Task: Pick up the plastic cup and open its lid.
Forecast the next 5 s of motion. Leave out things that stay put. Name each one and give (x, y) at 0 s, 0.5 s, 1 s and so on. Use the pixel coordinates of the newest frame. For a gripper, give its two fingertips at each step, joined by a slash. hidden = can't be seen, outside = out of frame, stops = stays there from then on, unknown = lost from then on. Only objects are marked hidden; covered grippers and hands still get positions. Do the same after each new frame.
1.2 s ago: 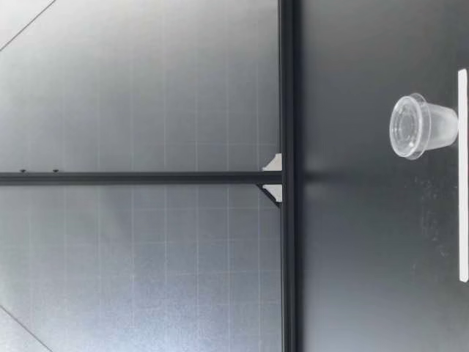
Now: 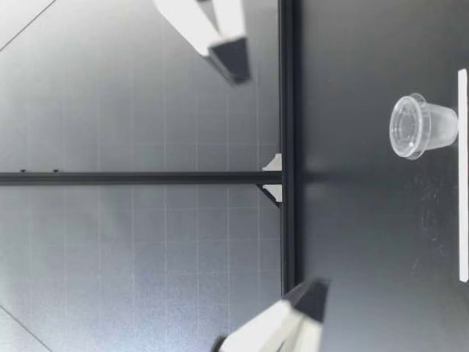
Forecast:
clear plastic cup: (428, 126) (428, 126) (428, 126) (425, 135) (426, 135) (428, 136) (373, 146) (281, 162) (190, 178) (154, 184) (155, 184)
clear plastic lid: (410, 126) (410, 126) (410, 126) (424, 118) (424, 119) (425, 122) (366, 134) (268, 153) (171, 173) (132, 181) (133, 181)
robot's left gripper: (310, 294)/(312, 295) (357, 221)/(401, 234) (385, 188)/(433, 194) (392, 163)/(441, 163) (397, 145)/(447, 143) (409, 140)/(459, 137) (420, 140)/(448, 139) (276, 174)/(287, 174) (177, 190)/(166, 192) (160, 186)/(144, 190) (161, 186)/(145, 189)
robot's right gripper: (217, 70)/(217, 70) (311, 108)/(311, 108) (357, 105)/(357, 105) (389, 87)/(389, 87) (403, 90)/(403, 90) (406, 98)/(406, 98) (393, 92)/(393, 92) (127, 101)/(126, 101) (91, 78)/(32, 96) (156, 105)/(74, 114) (160, 139)/(78, 142)

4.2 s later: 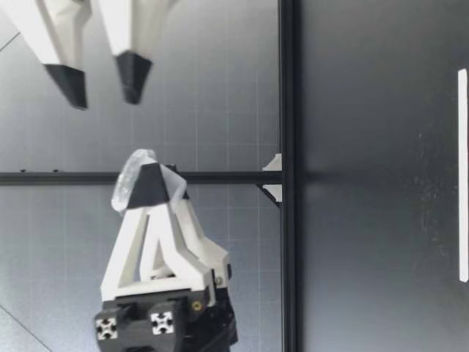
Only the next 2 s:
clear plastic cup: (153, 184) (154, 184) (155, 184) (155, 190) (155, 204)
clear plastic lid: (132, 180) (132, 181) (133, 181) (190, 183) (333, 186)
robot's left gripper: (166, 186)/(151, 189) (160, 186)/(144, 190) (161, 186)/(145, 189) (171, 183)/(158, 187) (167, 208)/(164, 212)
robot's right gripper: (116, 84)/(41, 98) (148, 115)/(67, 119) (150, 143)/(69, 144) (65, 108)/outside (101, 106)/(85, 108)

